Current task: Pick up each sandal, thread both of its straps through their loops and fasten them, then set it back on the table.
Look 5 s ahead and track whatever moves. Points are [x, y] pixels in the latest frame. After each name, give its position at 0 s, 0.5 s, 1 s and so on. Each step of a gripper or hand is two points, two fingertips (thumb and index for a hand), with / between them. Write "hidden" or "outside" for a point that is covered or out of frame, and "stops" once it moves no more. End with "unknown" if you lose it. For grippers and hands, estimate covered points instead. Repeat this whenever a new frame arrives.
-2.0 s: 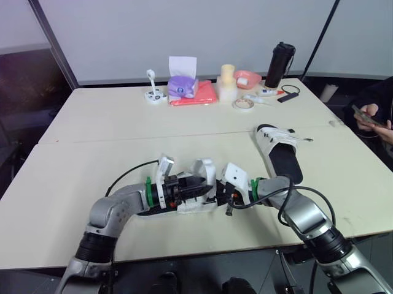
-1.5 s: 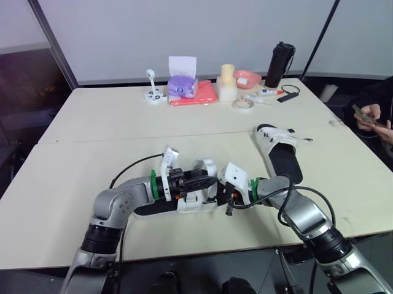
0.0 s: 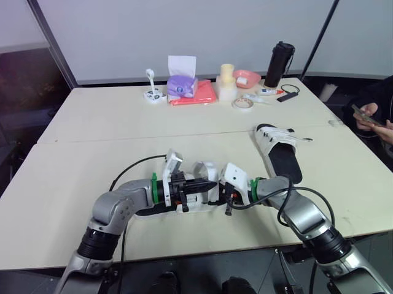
left gripper: [217, 184]/[215, 183] [213, 178]/[211, 178] [212, 178]/[210, 178] [212, 180]/[210, 180] [213, 179]/[211, 179] [212, 181]/[209, 181] [208, 181]/[206, 181] stops
hand on the left: [360, 110]/[369, 129] [354, 108]/[361, 125] [352, 108]/[359, 122] [357, 110]/[363, 125] [363, 110]/[371, 131] [363, 110]/[371, 131] [362, 110]/[370, 131] stops

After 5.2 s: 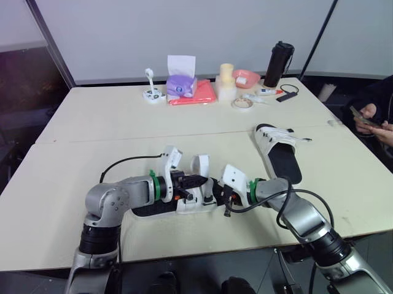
left gripper: [208, 179]/[206, 179] [209, 177]/[206, 177] [209, 176]/[206, 176] [208, 178]/[206, 178] [208, 180]/[205, 180] [209, 186]/[207, 185] [210, 193]/[208, 192] [210, 198]/[208, 196] [211, 205]/[208, 201] [193, 219]/[185, 196] [200, 224]/[190, 200]

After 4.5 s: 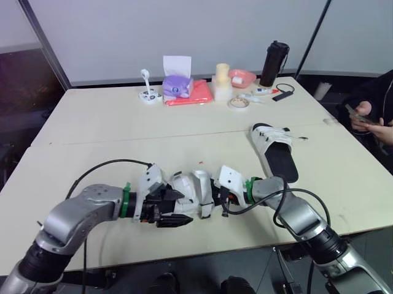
smartphone: [361, 116] [364, 118] [367, 119] [369, 119] [368, 119] [371, 120] [372, 121] [372, 120] [367, 118] stops
left gripper: [193, 219]/[185, 196] [200, 224]/[190, 200] [206, 229]/[196, 204] [206, 235]/[197, 212] [212, 238]/[201, 214] [221, 235]/[209, 212] [220, 224]/[214, 219] [213, 230]/[210, 228] [208, 214]/[206, 213] [209, 177]/[207, 178] [212, 165]/[209, 168]
right gripper: [204, 203]/[208, 181] [205, 203]/[210, 181] [207, 203]/[211, 182] [207, 203]/[212, 182] [207, 203]/[211, 182] [208, 202]/[213, 182] [209, 202]/[213, 182] [208, 202]/[213, 182] [206, 199]/[210, 181] [204, 195]/[208, 181] [206, 190]/[209, 178]
hand on the left: [356, 109]/[364, 129] [359, 110]/[367, 131] [362, 112]/[370, 133] [363, 112]/[372, 133] [363, 112]/[371, 133] [365, 114]/[374, 134] [366, 113]/[375, 135] [366, 113]/[374, 134] [361, 111]/[370, 131] stops
hand on the right: [381, 119]/[360, 124] [384, 120]/[364, 125] [387, 122]/[367, 127] [389, 122]/[368, 127] [388, 122]/[367, 127] [390, 126]/[370, 128] [391, 126]/[371, 129] [391, 125]/[370, 128] [388, 120]/[367, 125] stops

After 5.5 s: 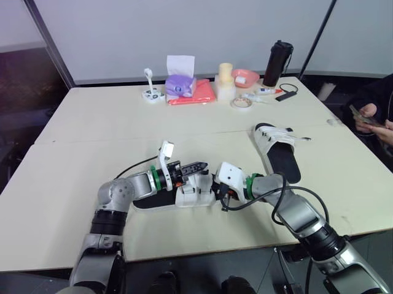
smartphone: [366, 118] [366, 119] [365, 118] [364, 117] [364, 116] [364, 115] [361, 115] [363, 115] [368, 117] [373, 118] [379, 120]
left gripper: [208, 164]/[206, 166] [201, 151]/[200, 155] [186, 130]/[184, 132] [201, 152]/[199, 151] [205, 161]/[203, 160] [202, 163]/[200, 162] [193, 153]/[191, 152] [190, 152]/[188, 153] [192, 160]/[189, 164] [193, 169]/[189, 176] [210, 170]/[204, 181]
right gripper: [206, 190]/[209, 178] [206, 189]/[210, 178] [206, 190]/[209, 178] [205, 190]/[209, 178] [206, 190]/[209, 178] [206, 190]/[209, 178] [205, 191]/[209, 179] [213, 191]/[216, 181] [227, 191]/[230, 183] [241, 191]/[243, 186] [247, 193]/[250, 190]
hand on the left: [360, 110]/[369, 131] [360, 111]/[369, 132] [359, 111]/[368, 131] [358, 110]/[367, 130] [358, 110]/[369, 129] [359, 111]/[370, 128] [357, 110]/[367, 127] [358, 110]/[368, 128] [363, 110]/[373, 130] [368, 111]/[377, 132] [378, 114]/[384, 136]
hand on the right: [386, 121]/[367, 126] [386, 123]/[367, 127] [385, 123]/[366, 126] [383, 122]/[365, 125] [382, 122]/[366, 124] [384, 123]/[367, 124] [380, 121]/[364, 124] [380, 122]/[365, 124] [385, 124]/[369, 125] [390, 126]/[374, 126] [392, 131]/[380, 129]

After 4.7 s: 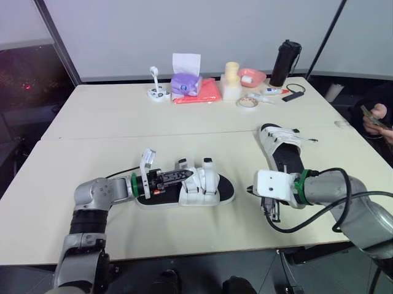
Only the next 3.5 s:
white and black sandal: [186, 188] [191, 187] [195, 165] [192, 137] [182, 146] [181, 147] stops
smartphone: [375, 119] [379, 121] [379, 126] [377, 131] [374, 134] [367, 131] [363, 126] [360, 123]
left gripper: [193, 172]/[190, 180] [213, 172]/[208, 181] [212, 149]/[209, 154] [201, 114]/[200, 119] [196, 125]/[192, 129] [189, 115]/[190, 127] [191, 128]/[188, 137] [192, 139]/[187, 145]
hand on the left: [370, 111]/[378, 133] [375, 115]/[384, 134] [369, 118]/[382, 132] [367, 123]/[377, 135] [367, 126]/[376, 137] [359, 122]/[370, 135] [355, 118]/[367, 132] [352, 115]/[364, 130]

